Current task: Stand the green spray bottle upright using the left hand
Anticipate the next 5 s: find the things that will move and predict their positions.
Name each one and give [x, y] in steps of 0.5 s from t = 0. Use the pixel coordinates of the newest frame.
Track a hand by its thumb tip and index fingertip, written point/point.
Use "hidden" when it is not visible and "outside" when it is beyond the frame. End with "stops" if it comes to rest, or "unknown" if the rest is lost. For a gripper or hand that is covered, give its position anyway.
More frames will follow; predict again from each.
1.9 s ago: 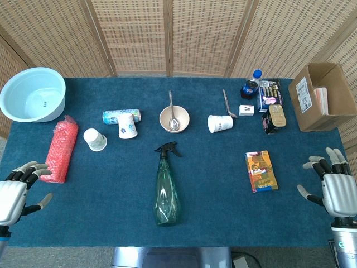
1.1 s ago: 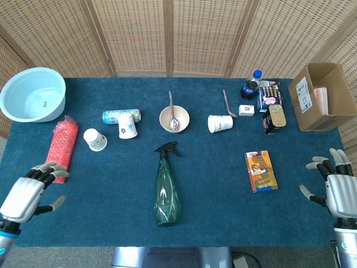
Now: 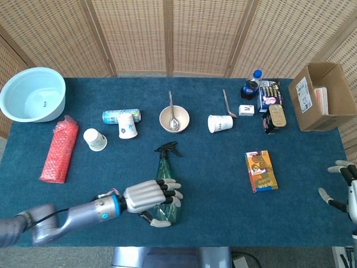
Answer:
green spray bottle: [166, 189] [166, 189] [166, 189] [163, 188] [150, 182] [136, 170] [129, 161] [131, 168] stops
left hand: [170, 224]/[180, 205] [200, 232]/[204, 218] [196, 229]/[199, 218] [185, 225]/[188, 216] [168, 220]/[169, 210] [145, 208]/[144, 198] [131, 188]/[127, 178] [133, 175]/[134, 157] [131, 160]/[123, 143] [126, 161]/[127, 139] [129, 167]/[136, 141]
right hand: [319, 189]/[328, 170] [326, 192]/[336, 173] [322, 190]/[332, 171] [319, 190]/[328, 171] [315, 189]/[324, 169] [309, 188]/[317, 169] [307, 188]/[315, 169] stops

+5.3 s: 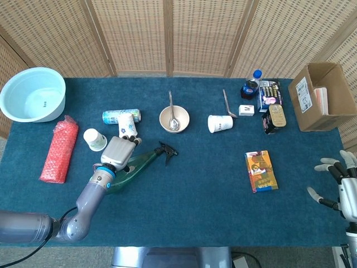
green spray bottle: [130, 169] [130, 169] [130, 169] [130, 169] [128, 168] [126, 166] [130, 161] [138, 156] [131, 156] [124, 163] [124, 170]
left hand: [134, 167]/[141, 141] [143, 171]/[147, 142] [151, 170]/[147, 144] [148, 171]/[143, 146] [148, 166]/[144, 147] [145, 165]/[143, 146] [147, 160]/[145, 141] [150, 157]/[149, 138] [134, 158]/[132, 137] [119, 166]/[116, 141] [117, 174]/[114, 148]
right hand: [308, 188]/[315, 168] [308, 190]/[315, 170] [310, 190]/[317, 171] [312, 191]/[319, 171] [314, 191]/[322, 172] [316, 190]/[324, 170] [314, 189]/[323, 169] [310, 188]/[319, 167] [306, 188]/[315, 167] [303, 187]/[312, 166] [302, 187]/[311, 166]

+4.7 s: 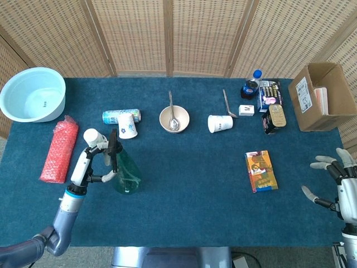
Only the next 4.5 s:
green spray bottle: [124, 167] [124, 172] [124, 180] [123, 188] [120, 192] [118, 196] stops
left hand: [116, 171]/[113, 145] [118, 175]/[114, 150] [118, 184]/[116, 159] [115, 193]/[119, 168] [109, 199]/[119, 175] [96, 200]/[116, 175] [79, 198]/[101, 173] [59, 194]/[72, 168] [47, 188]/[43, 164] [40, 188]/[34, 166]
right hand: [302, 186]/[311, 165] [302, 188]/[311, 166] [302, 188]/[311, 166] [302, 188]/[311, 166] [302, 188]/[311, 166] [301, 188]/[310, 165] [301, 188]/[309, 166] [302, 188]/[309, 165] [309, 187]/[316, 165] [316, 186]/[324, 165]

